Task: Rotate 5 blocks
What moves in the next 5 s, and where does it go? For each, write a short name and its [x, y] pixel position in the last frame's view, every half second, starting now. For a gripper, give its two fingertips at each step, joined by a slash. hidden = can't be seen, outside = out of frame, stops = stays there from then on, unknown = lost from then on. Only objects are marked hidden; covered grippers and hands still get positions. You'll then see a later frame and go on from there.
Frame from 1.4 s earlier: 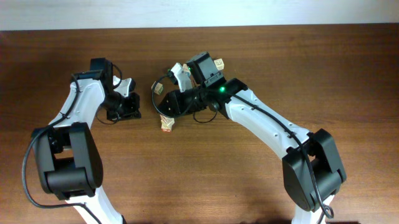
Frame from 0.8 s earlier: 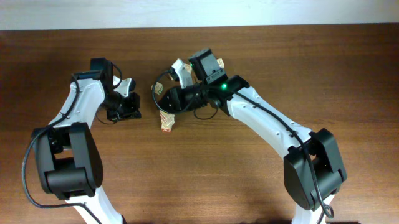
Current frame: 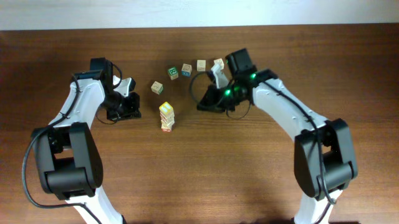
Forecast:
robot's right gripper: [198, 110]/[198, 110] [184, 119]/[184, 119] [181, 119]/[181, 119] [189, 118]/[189, 118] [182, 120]/[182, 121] [179, 121]/[179, 121] [176, 119]/[176, 119] [174, 119]/[174, 119] [174, 120]/[174, 120] [172, 122]/[172, 123] [177, 120]/[177, 120]

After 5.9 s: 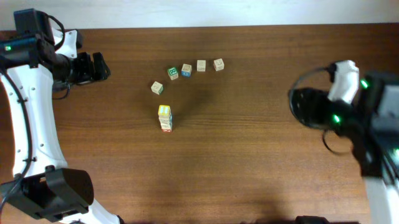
robot's left gripper: [78, 81]/[110, 73] [78, 81]/[110, 73] [78, 81]/[110, 73] [78, 81]/[110, 73] [78, 81]/[110, 73] [78, 81]/[110, 73] [72, 68]/[110, 70] [93, 131]/[128, 133] [92, 141]/[127, 141] stops
robot's right gripper: [291, 95]/[311, 97] [306, 121]/[345, 124] [293, 125]/[330, 122] [279, 138]/[311, 135] stops

